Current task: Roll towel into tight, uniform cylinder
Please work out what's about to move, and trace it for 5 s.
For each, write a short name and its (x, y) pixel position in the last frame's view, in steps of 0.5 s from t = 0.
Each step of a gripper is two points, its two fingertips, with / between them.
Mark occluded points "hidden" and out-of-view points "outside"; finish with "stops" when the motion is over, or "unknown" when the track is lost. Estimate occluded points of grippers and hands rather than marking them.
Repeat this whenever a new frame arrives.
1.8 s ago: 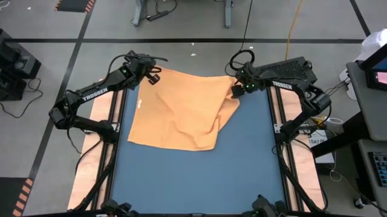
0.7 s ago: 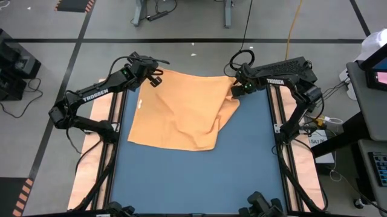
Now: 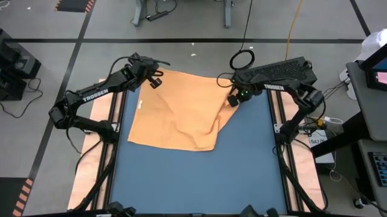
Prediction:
orange towel: (183, 110) (184, 110) (184, 110) (184, 110) (186, 106) (188, 96) (190, 86) (189, 100) (188, 117) (189, 117) (189, 109)
robot's left gripper: (151, 64)/(151, 64) (153, 65)/(153, 65) (153, 65)/(153, 65) (153, 65)/(153, 65) (155, 65)/(155, 65) (148, 44)/(148, 44) (147, 56)/(147, 56) (127, 78)/(127, 78) (123, 54)/(123, 54) (136, 72)/(136, 72) (140, 69)/(140, 69)
robot's right gripper: (240, 100)/(240, 100) (239, 95)/(246, 92) (242, 98)/(248, 96) (243, 99)/(246, 98) (246, 87)/(246, 87) (254, 52)/(254, 52) (248, 57)/(248, 57) (252, 65)/(252, 65) (261, 62)/(262, 62) (252, 66)/(252, 66) (240, 63)/(240, 63)

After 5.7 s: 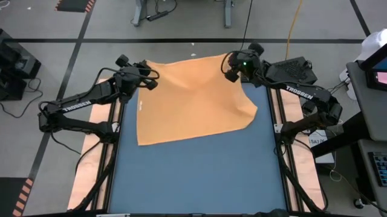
orange towel: (190, 98) (191, 100) (192, 101) (196, 120) (200, 138) (201, 144) (197, 128) (197, 119) (198, 121) (198, 124) (197, 132)
robot's left gripper: (145, 60)/(145, 60) (144, 67)/(144, 67) (155, 74)/(155, 74) (160, 92)/(160, 92) (132, 119)/(132, 119) (148, 95)/(148, 95) (143, 80)/(143, 80) (143, 77)/(144, 77) (144, 86)/(144, 86) (142, 99)/(142, 99) (136, 111)/(136, 111)
robot's right gripper: (236, 55)/(236, 55) (240, 54)/(240, 54) (234, 72)/(234, 72) (238, 96)/(238, 96) (259, 116)/(259, 116) (257, 94)/(257, 94) (253, 92)/(253, 92) (250, 84)/(250, 84) (256, 89)/(256, 89) (254, 102)/(254, 102) (260, 115)/(260, 115)

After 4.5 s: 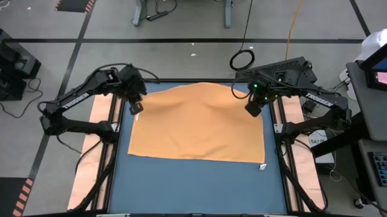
orange towel: (198, 124) (197, 132) (197, 136) (197, 137) (197, 137) stops
robot's left gripper: (142, 99)/(142, 99) (136, 111)/(136, 111) (133, 117)/(133, 117) (133, 123)/(133, 123) (131, 130)/(131, 130) (138, 130)/(138, 130) (136, 132)/(136, 132) (131, 135)/(131, 135) (128, 139)/(128, 139) (129, 137)/(129, 138) (129, 134)/(130, 139)
robot's right gripper: (254, 102)/(254, 102) (260, 115)/(260, 115) (262, 123)/(262, 123) (262, 127)/(262, 127) (264, 138)/(264, 138) (260, 141)/(260, 141) (259, 144)/(259, 144) (261, 150)/(261, 150) (262, 151)/(262, 151) (261, 151)/(262, 150) (264, 153)/(266, 147)

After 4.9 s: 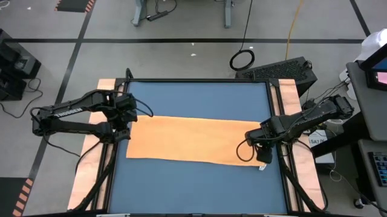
robot's left gripper: (129, 134)/(130, 139) (136, 131)/(137, 136) (168, 119)/(170, 123) (171, 109)/(175, 111) (166, 118)/(171, 121) (166, 122)/(170, 125) (157, 119)/(161, 122) (142, 123)/(147, 126) (141, 119)/(145, 123) (136, 122)/(140, 126) (138, 118)/(142, 122)
robot's right gripper: (263, 153)/(264, 147) (261, 156)/(266, 152) (233, 129)/(239, 129) (227, 119)/(231, 117) (237, 121)/(240, 119) (238, 128)/(238, 127) (245, 123)/(246, 123) (250, 129)/(250, 129) (258, 124)/(258, 124) (260, 128)/(260, 128) (244, 120)/(244, 120)

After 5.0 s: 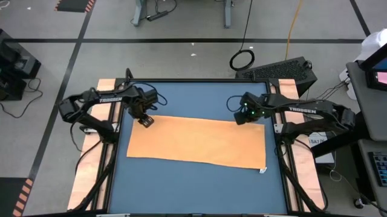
robot's left gripper: (138, 118)/(142, 122) (141, 114)/(145, 116) (141, 116)/(141, 117) (147, 106)/(147, 106) (158, 98)/(158, 98) (162, 124)/(162, 124) (159, 138)/(159, 138) (160, 137)/(161, 137) (172, 129)/(172, 129) (163, 129)/(163, 129) (168, 129)/(168, 130)
robot's right gripper: (244, 120)/(244, 120) (242, 123)/(242, 123) (241, 122)/(241, 122) (238, 126)/(238, 126) (231, 127)/(231, 127) (240, 121)/(241, 121) (247, 124)/(251, 122) (250, 127)/(256, 122) (253, 144)/(257, 138) (253, 161)/(256, 154) (259, 169)/(262, 159)

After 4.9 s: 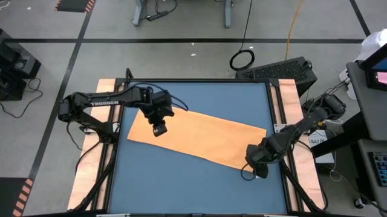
robot's left gripper: (165, 129)/(165, 130) (173, 138)/(174, 139) (173, 138)/(175, 142) (177, 136)/(180, 140) (177, 139)/(179, 144) (178, 148)/(180, 153) (178, 148)/(180, 153) (177, 146)/(179, 151) (179, 143)/(181, 148) (200, 145)/(202, 150) (228, 163)/(227, 171)
robot's right gripper: (259, 168)/(262, 158) (255, 170)/(258, 159) (252, 176)/(255, 164) (251, 180)/(253, 168) (252, 182)/(252, 169) (252, 182)/(253, 169) (257, 178)/(259, 166) (257, 177)/(259, 168) (257, 172)/(257, 171) (256, 184)/(256, 184) (252, 180)/(252, 180)

